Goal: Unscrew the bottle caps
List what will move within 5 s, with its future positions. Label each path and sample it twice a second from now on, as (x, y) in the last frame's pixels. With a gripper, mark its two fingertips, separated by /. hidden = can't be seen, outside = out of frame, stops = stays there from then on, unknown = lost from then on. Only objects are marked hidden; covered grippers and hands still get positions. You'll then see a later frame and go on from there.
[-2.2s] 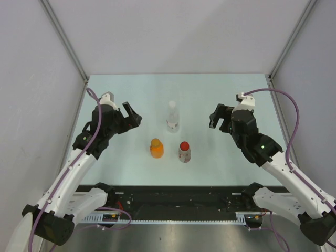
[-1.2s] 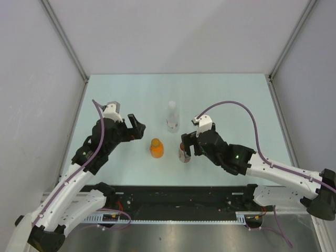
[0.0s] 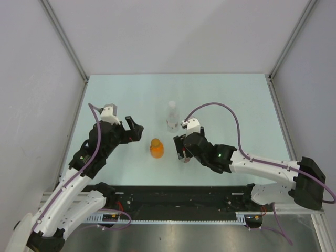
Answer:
clear bottle with red label: (185, 153) (185, 153) (185, 153) (188, 147) (192, 133) (194, 129) (191, 129) (189, 126) (186, 124) (184, 127) (184, 128)
red bottle cap: (184, 145) (184, 145) (184, 145) hidden (202, 124) (209, 117) (205, 117) hidden hidden (198, 121) (199, 121)
robot's left gripper: (125, 129)/(142, 127) (125, 130)/(142, 128) (125, 130)/(142, 128) (126, 129)/(143, 128) (151, 117)/(166, 125) (174, 117)/(182, 131) (187, 121)/(194, 138) (181, 116)/(195, 133) (181, 115)/(195, 131) (185, 122)/(195, 136) (183, 123)/(193, 141)
robot's right gripper: (177, 147)/(193, 141) (178, 147)/(192, 141) (180, 147)/(188, 143) (185, 143)/(193, 140) (198, 119)/(206, 117) (202, 118)/(207, 118) (198, 118)/(202, 117) (196, 115)/(201, 117) (193, 115)/(198, 117) (192, 118)/(198, 120) (192, 118)/(197, 120)

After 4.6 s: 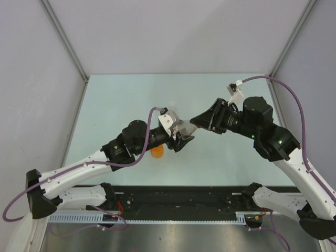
clear bottle with red label: (184, 128) (184, 127) (185, 129) (186, 133) (186, 134) (185, 124) (182, 112) (184, 111) (184, 111) (184, 111) (183, 116)
red bottle cap: (198, 122) (199, 120) (200, 121) (201, 124) (200, 125) (197, 114) (192, 98) (193, 98) (194, 98) (194, 99) (194, 104)
robot's left gripper: (185, 123)/(194, 137) (183, 123)/(193, 141) (184, 125)/(193, 140) (184, 126)/(192, 140) (188, 133)/(192, 147) (187, 123)/(191, 137) (179, 112)/(190, 121) (180, 111)/(192, 121) (180, 111)/(193, 121) (180, 111)/(193, 122) (181, 115)/(192, 127)
robot's right gripper: (192, 120)/(197, 121) (192, 117)/(197, 119) (191, 117)/(196, 119) (190, 117)/(195, 119) (193, 117)/(204, 114) (214, 109)/(222, 104) (201, 101)/(212, 104) (194, 98)/(205, 102) (192, 95)/(200, 98) (191, 96)/(197, 98) (191, 100)/(197, 101)

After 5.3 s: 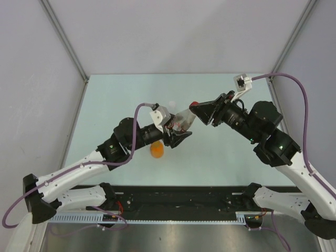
clear bottle with red label: (182, 120) (184, 130) (188, 141) (189, 142) (192, 137) (194, 122) (185, 104) (184, 110) (183, 111) stops
red bottle cap: (194, 107) (198, 118) (203, 133) (205, 136) (207, 130) (208, 111) (197, 91) (194, 98) (193, 98) stops
robot's left gripper: (185, 119)/(192, 133) (194, 133)/(191, 147) (196, 148)/(185, 156) (193, 156)/(181, 163) (196, 146)/(185, 153) (200, 124)/(198, 137) (184, 106)/(194, 117) (179, 111)/(191, 122) stops
robot's right gripper: (191, 106)/(197, 104) (193, 121)/(196, 112) (198, 139)/(198, 126) (200, 152)/(198, 139) (198, 157)/(197, 128) (197, 133)/(204, 112) (198, 110)/(210, 101) (194, 98)/(206, 97) (192, 96)/(201, 97) (189, 96)/(196, 96) (189, 98)/(194, 97)

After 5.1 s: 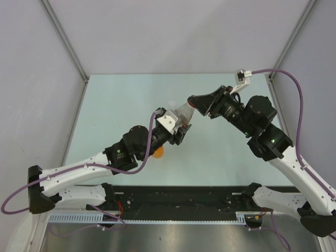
clear bottle with red label: (183, 113) (184, 123) (189, 142) (190, 149) (192, 147) (188, 135) (178, 116) (160, 99) (146, 101) (140, 104) (142, 104)
red bottle cap: (193, 101) (198, 111) (203, 131) (207, 144) (208, 145) (214, 127) (230, 102) hidden hidden hidden hidden
robot's left gripper: (179, 113)/(191, 125) (191, 124)/(194, 139) (198, 147)/(190, 160) (197, 157)/(183, 165) (197, 157)/(184, 163) (193, 144)/(184, 148) (186, 123)/(178, 131) (166, 103)/(171, 115) (145, 105)/(154, 114) stops
robot's right gripper: (189, 98)/(194, 98) (191, 109)/(195, 104) (197, 134)/(197, 123) (201, 151)/(198, 138) (203, 157)/(200, 144) (199, 132)/(200, 121) (221, 101)/(227, 94) (233, 91)/(240, 93) (229, 105)/(236, 107) (226, 114)/(232, 117) (224, 111)/(230, 113)

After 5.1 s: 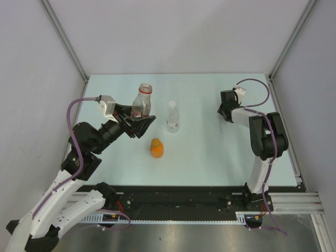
clear bottle with red label: (142, 104) (143, 106) (143, 107) (144, 108) (144, 109) (159, 114) (175, 119) (182, 122) (187, 120) (218, 108) (241, 106)
robot's left gripper: (145, 107)/(155, 115) (147, 109)/(156, 117) (147, 110)/(156, 119) (147, 111)/(157, 120) (147, 111)/(157, 120) (158, 111)/(168, 119) (175, 121)/(184, 132) (181, 124)/(190, 136) (179, 122)/(190, 137) (139, 103)/(159, 116) (139, 107)/(159, 119)
robot's right gripper: (224, 110)/(230, 113) (223, 111)/(228, 114) (223, 111)/(228, 114) (221, 112)/(230, 116) (219, 112)/(231, 116) (207, 80)/(219, 83) (186, 110)/(196, 105) (180, 116)/(193, 112) (185, 115)/(190, 113) (234, 82)/(242, 85) (246, 95)/(253, 98)

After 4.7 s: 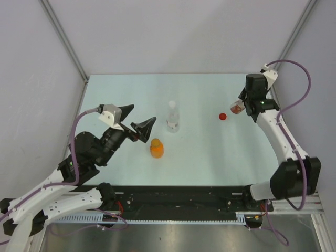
clear water bottle with white cap: (173, 118) (173, 118) (173, 118) (173, 118) (173, 118) (173, 118) (173, 118) (173, 118) (173, 118) (173, 117) (174, 108)
robot's left gripper: (136, 105)/(156, 117) (141, 110)/(160, 122) (142, 111)/(161, 122) (142, 112)/(162, 123) (141, 112)/(161, 123) (142, 112)/(162, 123) (143, 113)/(162, 123) (128, 114)/(148, 117) (132, 121)/(151, 124) (131, 122)/(150, 125) (136, 119)/(154, 124)
robot's right gripper: (246, 93)/(254, 97) (247, 98)/(253, 101) (246, 97)/(252, 100) (245, 98)/(252, 101) (240, 101)/(252, 106) (239, 100)/(252, 105) (235, 97)/(250, 103) (185, 89)/(202, 89) (165, 104)/(181, 100) (165, 108)/(175, 105) (174, 98)/(181, 97)

